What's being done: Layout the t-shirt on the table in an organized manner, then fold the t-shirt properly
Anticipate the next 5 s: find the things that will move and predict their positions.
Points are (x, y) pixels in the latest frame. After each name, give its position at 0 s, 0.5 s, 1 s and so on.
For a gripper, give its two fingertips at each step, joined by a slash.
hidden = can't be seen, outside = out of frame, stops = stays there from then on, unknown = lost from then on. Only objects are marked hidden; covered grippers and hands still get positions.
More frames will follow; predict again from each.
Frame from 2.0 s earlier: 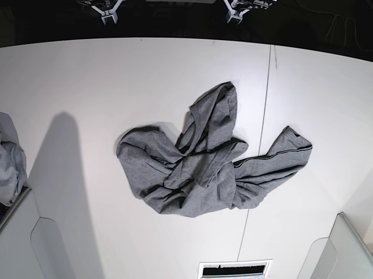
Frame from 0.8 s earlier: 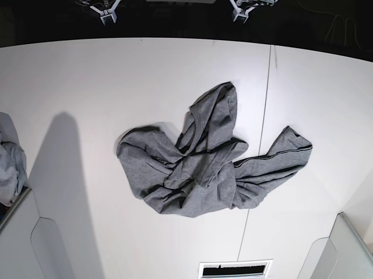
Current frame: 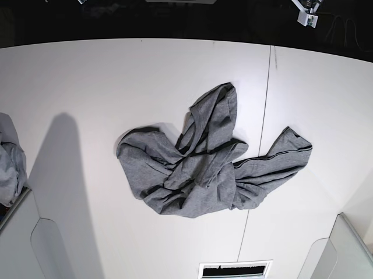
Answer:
grey t-shirt: (206, 162) (206, 162) (206, 162) (206, 162) (206, 162) (206, 162) (204, 160) (233, 163) (240, 163) stops
robot's left gripper: (277, 8)/(269, 7) (322, 61)/(311, 56) (321, 131)/(306, 123) (299, 167)/(282, 155) (277, 165)/(261, 151) (266, 157)/(261, 152) (274, 162)/(273, 161) (310, 196)/(309, 195) (298, 191)/(297, 190) (296, 183)/(295, 181) (291, 180)/(290, 179)
robot's right gripper: outside (110, 25)/(103, 30) (139, 116)/(124, 123) (192, 111)/(173, 119) (205, 111)/(186, 118) (204, 114)/(190, 119) (195, 120)/(195, 120) (127, 151)/(127, 151) (206, 132)/(191, 139) (234, 125)/(221, 132) (231, 123)/(231, 123)

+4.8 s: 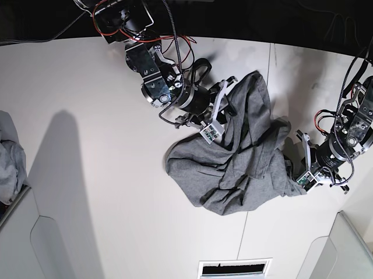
grey t-shirt: (239, 162) (235, 162) (211, 168) (187, 158) (180, 147) (178, 146) (176, 147) (174, 153) (174, 160) (177, 164) (177, 164)
robot's left gripper: (291, 181)/(290, 180) (295, 180)/(294, 179) (314, 185)/(313, 184) (331, 189)/(330, 189) (311, 167)/(310, 167) (310, 160)/(309, 160) (305, 158)/(304, 158) (305, 157)/(304, 156) (299, 141)/(298, 140) (297, 142)/(296, 141) (295, 142)/(294, 141)
robot's right gripper: (235, 122)/(228, 127) (225, 128)/(225, 128) (153, 157)/(152, 158) (57, 174)/(57, 174) (93, 172)/(78, 172) (180, 132)/(162, 138) (192, 141)/(182, 144) (186, 159)/(185, 159) (99, 239)/(98, 239) (113, 187)/(90, 185) (115, 162)/(93, 160)

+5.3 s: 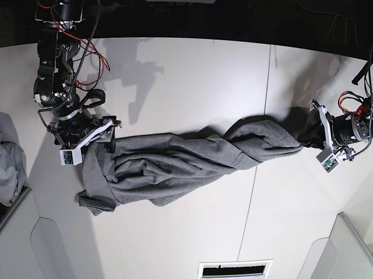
grey t-shirt: (177, 164) (177, 163) (182, 158) (183, 158) (183, 158) (203, 179) (173, 176) (165, 173) stops
robot's left gripper: (295, 142)/(294, 141) (297, 145)/(292, 139) (316, 146)/(315, 145) (307, 141)/(294, 130) (304, 131)/(300, 127) (358, 198)/(358, 197) (323, 190)/(314, 184) (280, 160)/(272, 153) (275, 160)/(266, 154) (275, 154)/(266, 148) (275, 150)/(266, 144)
robot's right gripper: (110, 156)/(87, 155) (104, 146)/(84, 144) (70, 168)/(67, 168) (76, 160)/(74, 160) (78, 161)/(76, 161) (55, 180)/(52, 180) (48, 166)/(33, 164) (95, 161)/(81, 159) (149, 152)/(132, 161) (169, 132)/(154, 146) (161, 150)/(153, 157)

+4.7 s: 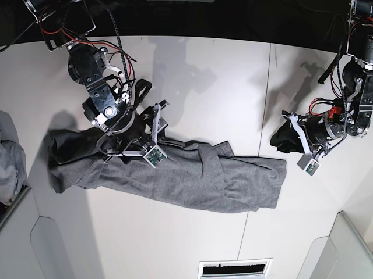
grey t-shirt: (166, 173) (166, 173) (166, 173) (166, 173) (166, 173) (166, 173) (176, 150) (181, 125) (186, 116) stops
robot's left gripper: (275, 151)/(266, 145) (275, 150)/(266, 144) (275, 150)/(266, 144) (275, 151)/(266, 144) (274, 152)/(265, 145) (273, 152)/(264, 145) (278, 151)/(270, 144) (295, 150)/(286, 143) (275, 158)/(267, 149) (205, 99)/(196, 76) (179, 90)/(170, 66)
robot's right gripper: (165, 148)/(149, 161) (159, 142)/(152, 148) (157, 145)/(148, 152) (162, 156)/(150, 165) (162, 147)/(151, 156) (157, 151)/(155, 152) (178, 145)/(178, 145) (193, 116)/(183, 125) (123, 150)/(102, 158) (107, 116)/(90, 127) (104, 103)/(90, 112)

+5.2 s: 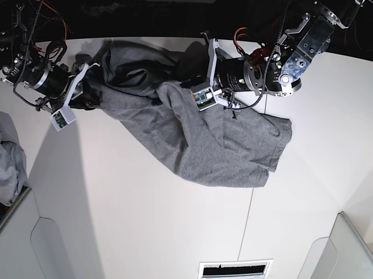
grey t-shirt: (186, 115) (184, 115) (178, 119) (178, 119) (175, 120) (175, 120) (175, 121) (165, 119) (153, 115) stops
robot's left gripper: (177, 81)/(175, 76) (205, 95)/(204, 94) (244, 106)/(244, 105) (238, 118)/(231, 102) (250, 127)/(241, 113) (247, 161)/(233, 147) (249, 156)/(234, 147) (261, 160)/(247, 152) (253, 154)/(240, 144) (243, 161)/(231, 148) (274, 130)/(261, 119)
robot's right gripper: (99, 110)/(97, 112) (86, 139)/(86, 139) (48, 188)/(48, 188) (47, 180)/(26, 180) (110, 135)/(90, 135) (104, 142)/(83, 141) (103, 136)/(101, 136) (54, 122)/(53, 122) (45, 85)/(38, 82) (41, 107)/(28, 102) (33, 70)/(19, 68)

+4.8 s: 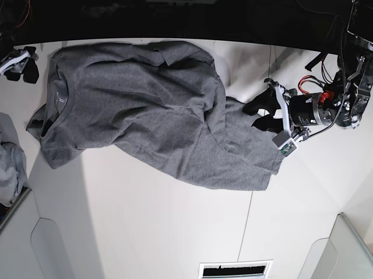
grey t-shirt: (155, 115) (155, 115) (155, 115) (155, 114) (155, 113) (161, 109) (163, 107) (165, 106) (165, 104) (161, 101) (178, 105)
robot's left gripper: (251, 125)/(239, 110) (288, 132)/(274, 123) (296, 134)/(281, 130) (278, 133)/(262, 127) (272, 134)/(271, 133) (306, 154)/(305, 153) (305, 149)/(304, 148) (309, 136)/(307, 136) (308, 132)/(306, 131) (301, 122)/(299, 121) (359, 146)/(357, 145)
robot's right gripper: (32, 84)/(17, 81) (33, 72)/(19, 69) (41, 63)/(27, 60) (65, 61)/(50, 60) (61, 69)/(61, 69) (15, 90)/(15, 90) (34, 74)/(19, 75) (74, 68)/(59, 69) (76, 69)/(75, 69) (44, 71)/(43, 71) (8, 89)/(7, 89)

